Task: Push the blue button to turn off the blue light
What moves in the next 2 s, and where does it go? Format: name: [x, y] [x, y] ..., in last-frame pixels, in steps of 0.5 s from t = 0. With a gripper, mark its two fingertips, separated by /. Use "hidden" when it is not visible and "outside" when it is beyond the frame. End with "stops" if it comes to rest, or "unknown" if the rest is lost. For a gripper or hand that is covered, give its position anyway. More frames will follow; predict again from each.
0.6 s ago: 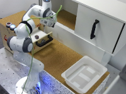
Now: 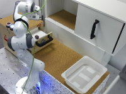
gripper: [36, 18]/[29, 18] [27, 16]/[20, 17] [19, 15]/[13, 17] [16, 16]/[9, 18] [13, 17]/[11, 18]

